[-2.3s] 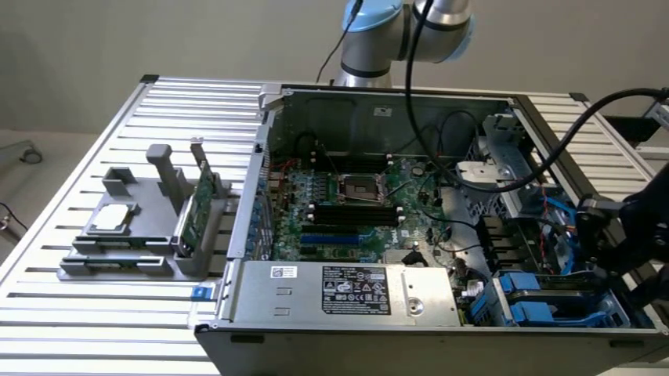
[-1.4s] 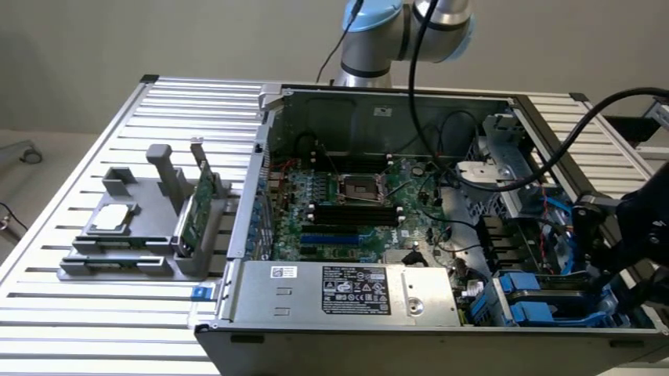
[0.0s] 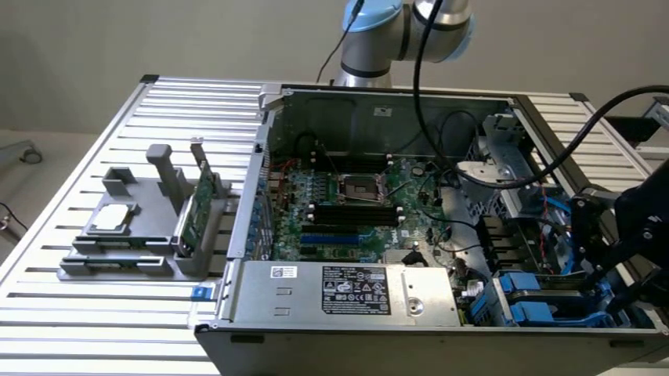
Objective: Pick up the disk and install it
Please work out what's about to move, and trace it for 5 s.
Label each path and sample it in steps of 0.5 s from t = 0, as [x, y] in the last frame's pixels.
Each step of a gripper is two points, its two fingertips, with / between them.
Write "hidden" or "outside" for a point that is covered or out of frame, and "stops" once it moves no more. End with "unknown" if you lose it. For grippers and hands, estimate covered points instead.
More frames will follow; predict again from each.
gripper: [611, 306]/[586, 287] [610, 305]/[585, 286] [609, 306]/[585, 286] [608, 307]/[586, 286] [608, 307]/[586, 286] [606, 308]/[586, 286] [604, 306]/[585, 284] [600, 302]/[582, 279] [597, 298]/[580, 276] [593, 293]/[576, 271] [589, 287]/[573, 266]

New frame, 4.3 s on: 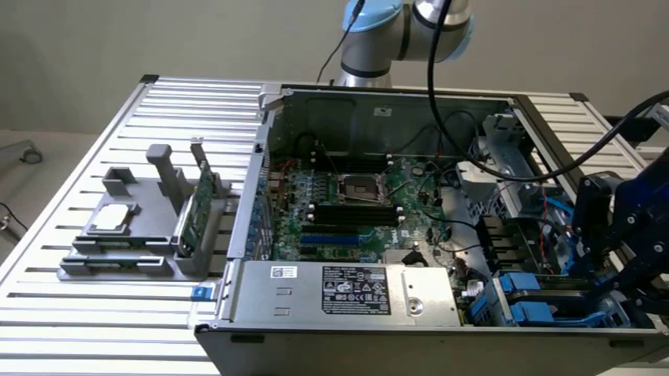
gripper: [595, 295]/[578, 274] [590, 289]/[574, 268] [588, 285]/[573, 264] [594, 284]/[579, 263] [599, 285]/[583, 264] [598, 287]/[583, 266] [598, 288]/[583, 267] [596, 288]/[581, 267] [593, 285]/[579, 265] [587, 275]/[582, 269] [581, 274]/[577, 268]

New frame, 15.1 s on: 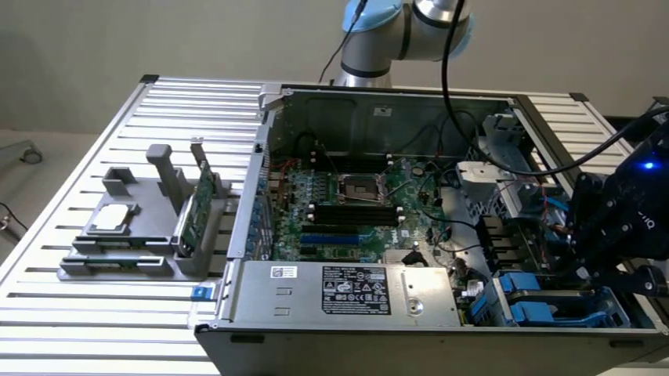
gripper: [566, 278]/[563, 272] [566, 279]/[563, 272] [567, 280]/[564, 274] [567, 282]/[565, 276] [568, 284]/[565, 278] [567, 286]/[564, 280] [566, 287]/[563, 280] [566, 287]/[563, 281] [566, 286]/[563, 280] [566, 285]/[563, 279] [569, 292]/[560, 272]

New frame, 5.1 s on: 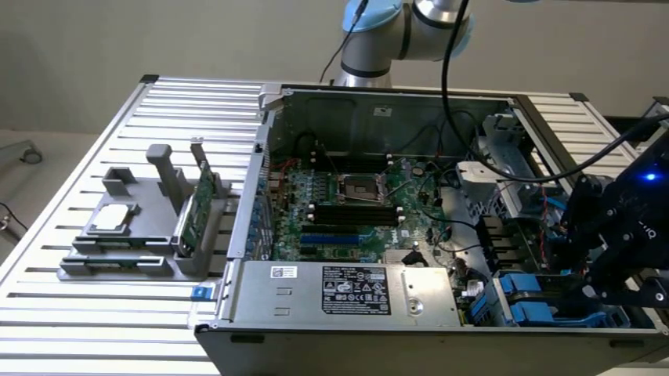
gripper: [570, 294]/[559, 270] [575, 296]/[559, 262] [580, 292]/[563, 256] [585, 287]/[568, 252] [592, 282]/[573, 246] [597, 277]/[578, 241] [594, 277]/[575, 241] [584, 277]/[565, 241] stops

